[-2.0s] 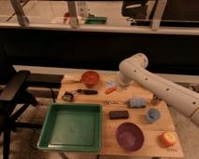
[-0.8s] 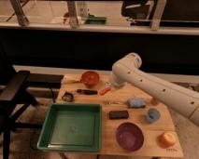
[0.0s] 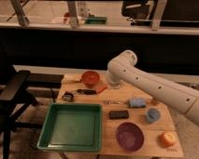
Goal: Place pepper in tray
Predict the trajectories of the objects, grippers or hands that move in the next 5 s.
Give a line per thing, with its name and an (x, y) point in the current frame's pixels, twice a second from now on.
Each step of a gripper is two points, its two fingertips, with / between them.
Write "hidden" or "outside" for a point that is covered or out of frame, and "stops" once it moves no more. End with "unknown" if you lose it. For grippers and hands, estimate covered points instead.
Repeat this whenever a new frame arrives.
red chili pepper: (103, 88) (101, 86) (99, 84) (97, 82) (97, 83) (99, 94) (104, 98) stops
robot's right gripper: (107, 86)/(106, 85) (105, 86)/(103, 81) (103, 84)/(101, 80) (102, 82)/(99, 76) (102, 85)/(95, 69) (101, 85)/(94, 69) (100, 77)/(98, 72) (99, 77)/(97, 73) (101, 84)/(94, 69) (102, 87)/(93, 69) (102, 90)/(94, 73)

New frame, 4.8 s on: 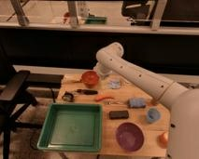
robot's right gripper: (101, 88)/(93, 71) (101, 91)/(94, 74) (104, 93)/(97, 77) (104, 95)/(99, 81) (104, 95)/(99, 83) (104, 98)/(99, 85) (105, 99)/(100, 87) (104, 100)/(100, 88) (104, 99)/(100, 90) (105, 100)/(101, 90) (104, 98)/(102, 93)

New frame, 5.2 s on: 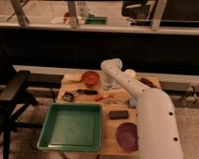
red chili pepper: (104, 97) (105, 92) (104, 84) (96, 82) (84, 86) (80, 88) (77, 88) (75, 90) (75, 90) (76, 88) (82, 78)
robot's right gripper: (103, 96)/(102, 95) (103, 94)/(103, 93) (105, 82)/(105, 81) (103, 74)/(103, 73) (87, 83)/(86, 81) (82, 86)/(80, 85) (78, 84)/(76, 83) (75, 86)/(74, 85) (76, 87)/(74, 86) (78, 89)/(71, 84) (92, 82)/(76, 65)

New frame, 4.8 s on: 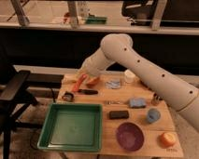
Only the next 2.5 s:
red chili pepper: (79, 83) (86, 77) (94, 94) (98, 99) (99, 98) (99, 97)
robot's right gripper: (86, 86)/(72, 75) (94, 78)/(79, 60) (96, 81)/(83, 62) (96, 82)/(84, 63) (96, 83)/(85, 65) (97, 88)/(88, 70)

